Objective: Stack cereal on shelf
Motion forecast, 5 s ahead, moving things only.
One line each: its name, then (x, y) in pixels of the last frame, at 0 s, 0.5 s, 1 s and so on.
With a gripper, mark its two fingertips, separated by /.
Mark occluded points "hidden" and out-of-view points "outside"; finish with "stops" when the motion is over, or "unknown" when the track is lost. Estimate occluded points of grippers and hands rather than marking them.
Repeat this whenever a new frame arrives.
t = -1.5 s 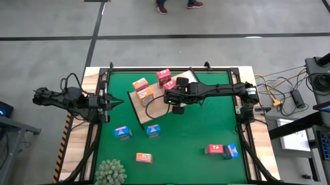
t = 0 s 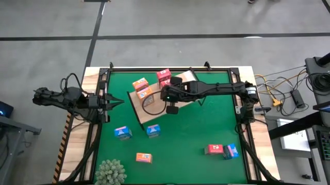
robot's right gripper: (167, 95)/(167, 95) (170, 95)/(170, 95) (172, 94)/(172, 94) (172, 93)/(172, 93) (172, 93)/(172, 93) (172, 96)/(172, 96) (175, 132)/(175, 132) (202, 151)/(202, 151) (213, 142)/(213, 142) (229, 145)/(232, 144) (230, 154)/(239, 149)

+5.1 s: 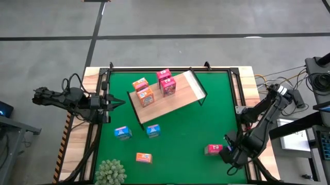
blue cereal box: (230, 152) hidden hidden (215, 121) (192, 98) hidden hidden hidden (185, 83) stops
robot's right gripper: (229, 155)/(239, 149) (229, 153)/(237, 148) (233, 151)/(236, 149) (218, 118)/(221, 116) (198, 99)/(200, 96) (191, 90)/(191, 86) (188, 84)/(188, 80) (188, 87)/(187, 83) (188, 86)/(188, 82) (189, 85)/(190, 78) (188, 82)/(189, 75)

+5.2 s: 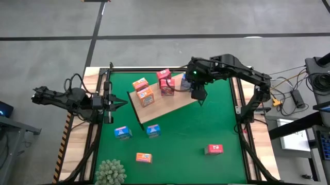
robot's right gripper: (191, 85)/(192, 81) (197, 90)/(197, 90) (193, 81)/(193, 81) (189, 88)/(189, 88) (190, 80)/(190, 80) (177, 94)/(177, 94) (174, 88)/(174, 88) (174, 85)/(174, 85) (170, 91)/(170, 91) (168, 89)/(168, 89) (168, 88)/(168, 88)

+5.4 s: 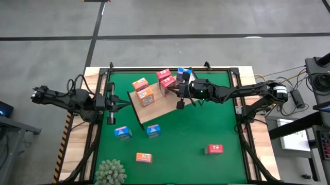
robot's right gripper: (167, 88)/(167, 88) (167, 87)/(167, 87) (180, 80)/(180, 80) (190, 78)/(190, 78) (190, 82)/(190, 82) (187, 76)/(187, 76) (188, 77)/(188, 77) (187, 77)/(187, 77) (191, 71)/(191, 71) (190, 71)/(190, 71) (188, 87)/(188, 87)

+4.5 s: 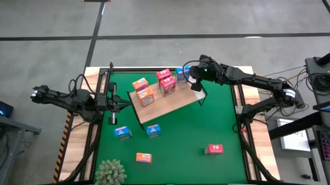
robot's left gripper: (132, 103)/(132, 103) (132, 103)/(132, 103) (132, 103)/(132, 103) (132, 103)/(132, 103) (132, 103)/(132, 103) (132, 103)/(132, 103) (132, 103)/(132, 103) (132, 103)/(132, 103) (131, 109)/(131, 109) (119, 139)/(119, 139) (119, 133)/(119, 136)
robot's right gripper: (190, 71)/(190, 71) (188, 87)/(188, 87) (183, 81)/(183, 81) (182, 79)/(182, 79) (182, 78)/(182, 78) (183, 77)/(183, 77) (184, 76)/(184, 76) (184, 84)/(184, 84) (185, 99)/(185, 99) (185, 104)/(185, 104) (185, 104)/(185, 104)

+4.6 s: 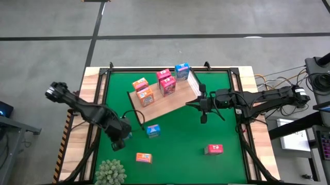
blue cereal box: (123, 133) hidden hidden hidden hidden (137, 133) (161, 108) (175, 95) (179, 91) (183, 92) hidden
robot's left gripper: (120, 139)/(120, 139) (119, 131)/(120, 135) (121, 126)/(122, 135) (122, 128)/(123, 135) (122, 133)/(122, 137) (130, 128)/(130, 132) (152, 104)/(154, 109) (165, 94)/(167, 99) (170, 91)/(172, 95) (174, 92)/(176, 96) (175, 91)/(178, 97)
robot's right gripper: (185, 104)/(185, 104) (185, 104)/(185, 104) (185, 104)/(185, 104) (185, 104)/(185, 104) (185, 104)/(185, 104) (190, 104)/(190, 104) (196, 103)/(196, 103) stops

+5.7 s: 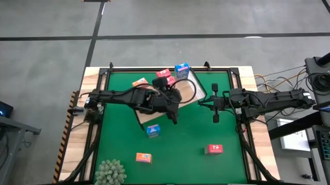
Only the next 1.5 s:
robot's left gripper: (175, 90)/(178, 97) (166, 110)/(166, 117) (163, 112)/(162, 114) (167, 102)/(167, 102)

